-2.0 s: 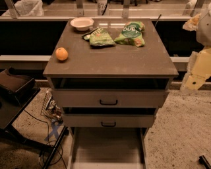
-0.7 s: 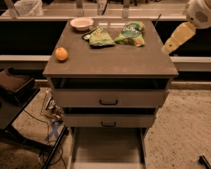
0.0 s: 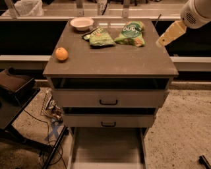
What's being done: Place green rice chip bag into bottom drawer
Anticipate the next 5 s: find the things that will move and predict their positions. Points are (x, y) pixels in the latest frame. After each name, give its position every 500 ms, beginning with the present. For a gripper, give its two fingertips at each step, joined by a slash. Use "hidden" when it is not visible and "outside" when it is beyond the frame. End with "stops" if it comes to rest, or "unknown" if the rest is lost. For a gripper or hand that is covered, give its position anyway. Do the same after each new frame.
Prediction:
robot gripper: (157, 45)/(185, 10) (150, 44)/(177, 11) (136, 39)/(162, 13) (130, 34)/(155, 14) (127, 34)/(152, 15) (120, 34)/(145, 16) (110, 34)/(136, 17) (111, 30)/(136, 14) (111, 26)/(137, 11) (113, 25)/(138, 10) (117, 28)/(140, 13)

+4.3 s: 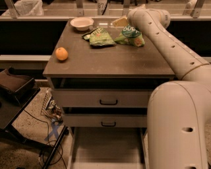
green rice chip bag: (131, 34) (131, 34) (132, 34) (133, 35) (135, 35) stops
robot gripper: (112, 24)/(137, 9) (116, 27)/(139, 12) (119, 29)/(141, 15) (123, 31)/(141, 19) (127, 31)/(137, 23) (129, 30)/(134, 26) stops

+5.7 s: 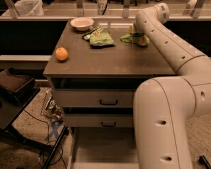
green rice chip bag: (136, 34) (136, 34) (139, 32) (144, 28) (147, 27) (154, 27) (166, 30) (181, 44) (196, 54) (192, 60) (183, 74)
robot gripper: (129, 30)/(133, 27) (129, 30)/(133, 27) (133, 25)/(137, 22) (139, 20)/(143, 17) (144, 17)/(147, 14) (150, 16)/(153, 13) (162, 17)/(165, 14) (174, 31)/(177, 26) (188, 41)/(191, 36) (183, 47)/(187, 42) (173, 60)/(176, 55)

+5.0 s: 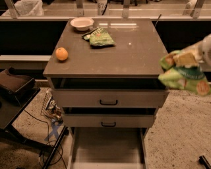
green rice chip bag: (183, 74) (186, 110) (191, 124) (181, 128) (158, 137) (146, 143) (142, 146) (132, 145) (122, 144) (115, 145) (112, 150)
robot gripper: (173, 60)/(176, 55) (180, 96)/(185, 90) (186, 110)/(191, 103) (174, 115)/(179, 107) (153, 127)/(157, 120) (142, 134)/(146, 128) (137, 138)/(141, 132) (128, 137)/(132, 132) (119, 137)/(123, 132) (113, 138)/(116, 134) (110, 144)/(114, 140)

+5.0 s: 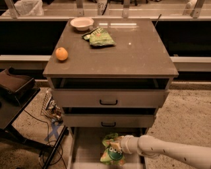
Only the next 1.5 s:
green rice chip bag: (112, 150) (111, 155) (110, 155) (110, 153)
robot gripper: (110, 144)/(114, 140) (108, 148)/(112, 143) (107, 148)/(111, 143) (104, 153)/(112, 140)

